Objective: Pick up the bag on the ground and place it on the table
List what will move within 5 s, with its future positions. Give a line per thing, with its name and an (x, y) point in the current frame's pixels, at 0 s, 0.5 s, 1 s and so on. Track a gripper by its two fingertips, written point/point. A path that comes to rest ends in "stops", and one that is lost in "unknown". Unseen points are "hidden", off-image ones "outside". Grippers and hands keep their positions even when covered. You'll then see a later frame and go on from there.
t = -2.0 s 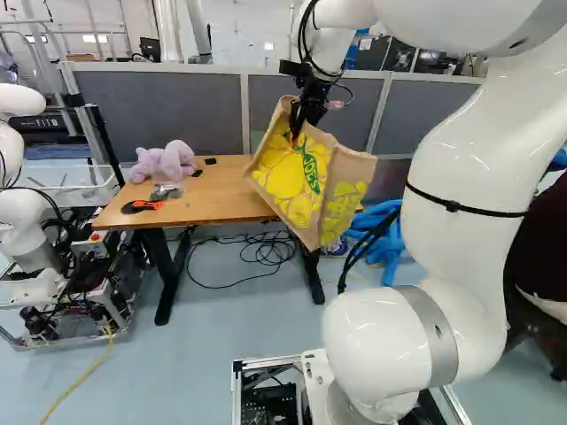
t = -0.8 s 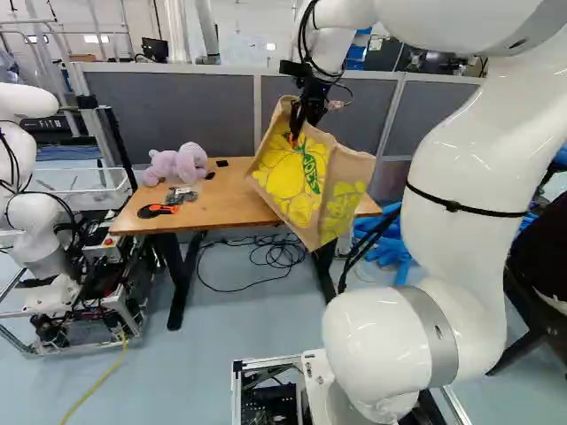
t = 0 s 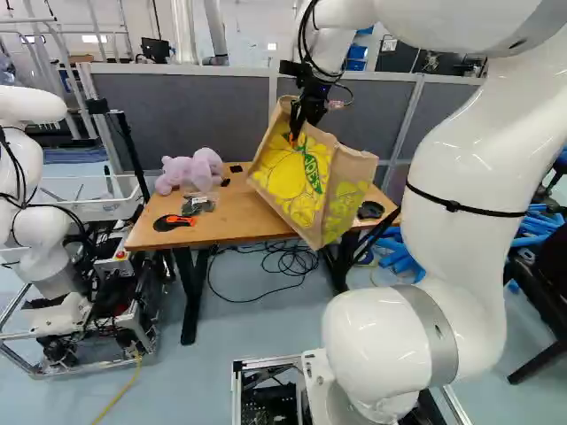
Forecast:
brown paper bag with yellow print: (311, 175) (310, 175) (310, 175) (310, 175) (302, 177) (295, 179) (298, 179) (302, 186) (301, 194) stops
robot's right gripper: (292, 147)/(295, 147) (292, 147)/(295, 147) (292, 147)/(295, 147) (292, 147)/(295, 147) (292, 147)/(295, 148) (292, 147)/(295, 148) (295, 147)/(298, 148) (298, 155)/(301, 156) (297, 165)/(300, 165) (292, 163)/(305, 167) (283, 151)/(318, 161)

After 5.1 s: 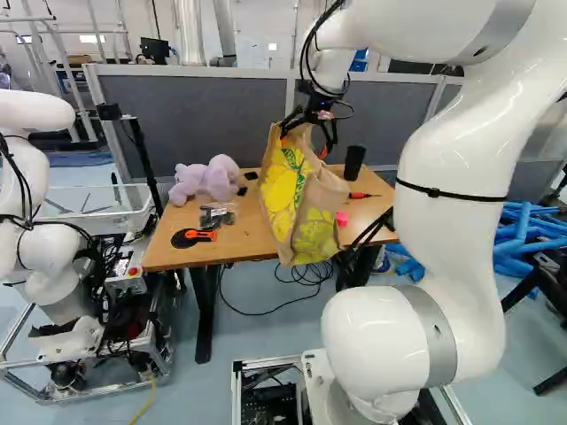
brown paper bag with yellow print: (302, 197) (302, 197) (302, 197) (302, 197) (302, 197) (301, 196) (298, 190) (294, 181) (292, 174) (289, 167) (287, 160)
robot's right gripper: (283, 149)/(319, 159) (284, 139)/(320, 150) (285, 128)/(321, 139) (285, 117)/(323, 129) stops

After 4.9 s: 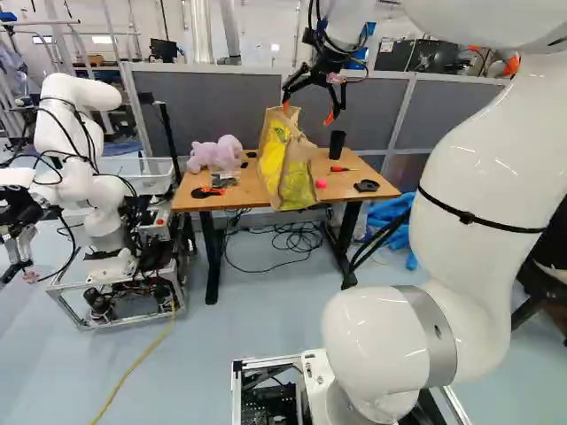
brown paper bag with yellow print: (287, 161) (284, 155) (284, 153) stops
robot's right gripper: (286, 113)/(323, 125) (286, 113)/(323, 125) (286, 113)/(323, 125) (286, 113)/(323, 125) (286, 117)/(324, 128) (288, 124)/(324, 134) (290, 134)/(326, 142) (292, 146)/(327, 152) (294, 159)/(329, 163) (294, 170)/(330, 172) (294, 179)/(331, 180)

